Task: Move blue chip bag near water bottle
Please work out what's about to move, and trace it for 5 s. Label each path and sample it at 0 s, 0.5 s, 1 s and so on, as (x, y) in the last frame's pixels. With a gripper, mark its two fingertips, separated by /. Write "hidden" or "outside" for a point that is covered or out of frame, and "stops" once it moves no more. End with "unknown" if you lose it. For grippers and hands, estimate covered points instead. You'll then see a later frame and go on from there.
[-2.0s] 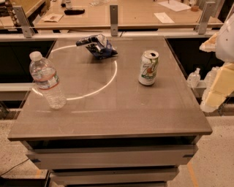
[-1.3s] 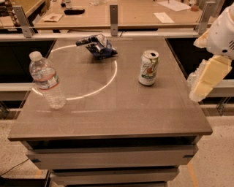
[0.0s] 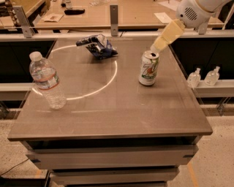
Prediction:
robot gripper: (154, 50)/(159, 40) (148, 39)/(153, 32) (142, 32)/(148, 25) (134, 31)/(141, 25) (121, 32)/(127, 26) (107, 36)/(114, 30) (97, 39)/(104, 34) (94, 44)/(100, 38) (90, 49)/(97, 41) (87, 53)/(95, 43) (86, 55)/(95, 45)

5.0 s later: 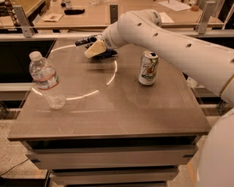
blue chip bag: (98, 47) (98, 46) (99, 45) (100, 41) (103, 34) (103, 31) (102, 30) (99, 31) (92, 36) (85, 44) (80, 56)
robot gripper: (86, 55)/(95, 45) (90, 50)/(95, 43) (96, 43)/(97, 41) (99, 37)/(100, 35) (103, 30)/(104, 28) (103, 26)/(105, 24) (103, 25)/(105, 23) (101, 26)/(103, 23) (95, 30)/(96, 28) (88, 39)/(89, 36) (83, 51)/(84, 48)

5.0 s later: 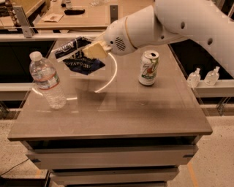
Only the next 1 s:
blue chip bag: (80, 56) (78, 63) (77, 68)
robot gripper: (83, 51)/(84, 48) (80, 59)/(82, 56) (79, 64)/(81, 61)

